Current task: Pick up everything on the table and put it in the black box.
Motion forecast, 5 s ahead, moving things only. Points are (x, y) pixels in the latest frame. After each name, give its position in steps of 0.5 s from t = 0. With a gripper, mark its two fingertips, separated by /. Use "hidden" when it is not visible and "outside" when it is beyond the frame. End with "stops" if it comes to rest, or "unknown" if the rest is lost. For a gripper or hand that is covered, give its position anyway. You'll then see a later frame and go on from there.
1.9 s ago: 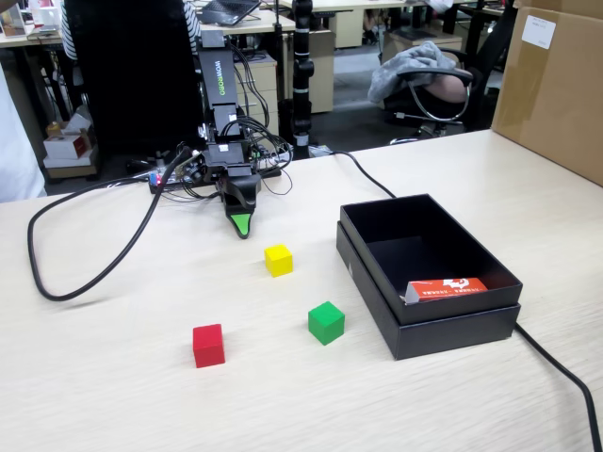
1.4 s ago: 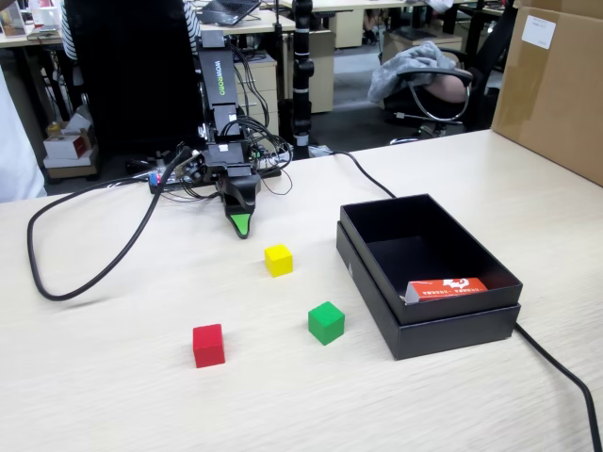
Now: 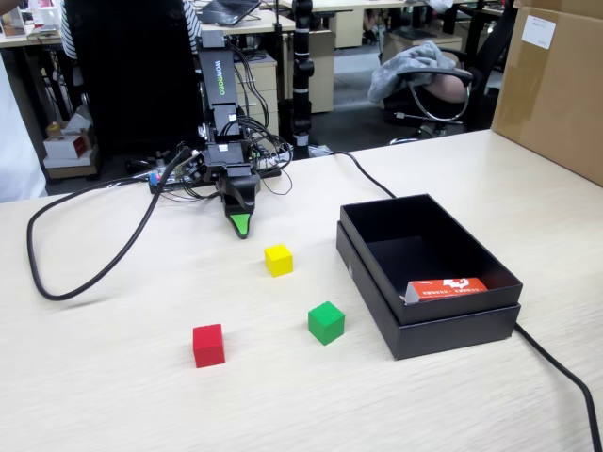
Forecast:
yellow cube: (279, 260) (279, 260) (279, 260) (279, 260) (279, 260) (280, 256) (340, 190) (386, 235) (395, 250) stops
black gripper: (243, 237)/(247, 209) (240, 236)/(248, 212) (247, 222)/(256, 227) (263, 237)/(276, 256) (273, 253)/(287, 278) (277, 255)/(289, 273) (332, 189)/(354, 199) (377, 230)/(399, 243) (380, 233)/(414, 252) (309, 219)/(332, 226) (231, 277)/(226, 290)

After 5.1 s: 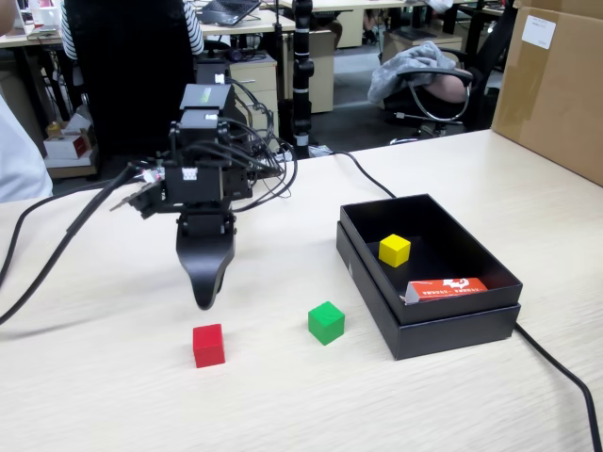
red cube: (208, 346) (208, 346) (208, 344) (248, 283) (388, 168) (400, 217) (420, 246) stops
black gripper: (216, 292)/(204, 308) (209, 323)/(200, 349) (209, 334)/(206, 361) (245, 280)/(252, 300) (378, 169)/(406, 174) (390, 214)/(421, 208) (391, 226)/(434, 219) (350, 247)/(387, 250) (310, 268)/(339, 281) (313, 302)/(347, 318) (310, 319)/(337, 337)

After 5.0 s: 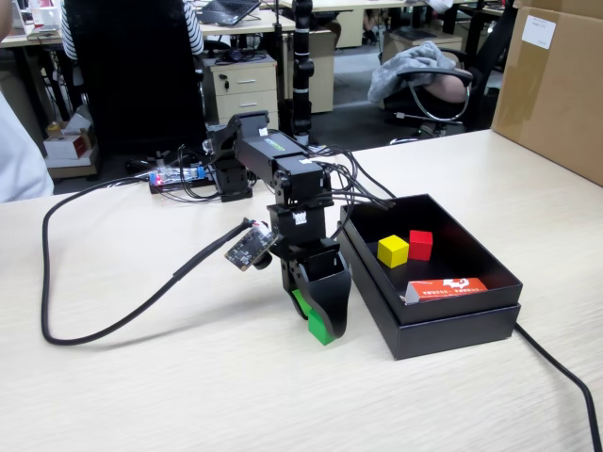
green cube: (326, 323) (322, 294) (345, 210) (395, 195) (398, 220) (400, 229) stops
black gripper: (310, 319)/(337, 337) (312, 299)/(329, 313) (333, 218)/(356, 225) (385, 200)/(410, 205) (386, 221)/(422, 229) (342, 187)/(376, 179) (279, 187)/(292, 172) (250, 210)/(253, 191) (249, 232)/(251, 204) (247, 237)/(250, 208) (247, 237)/(250, 208)

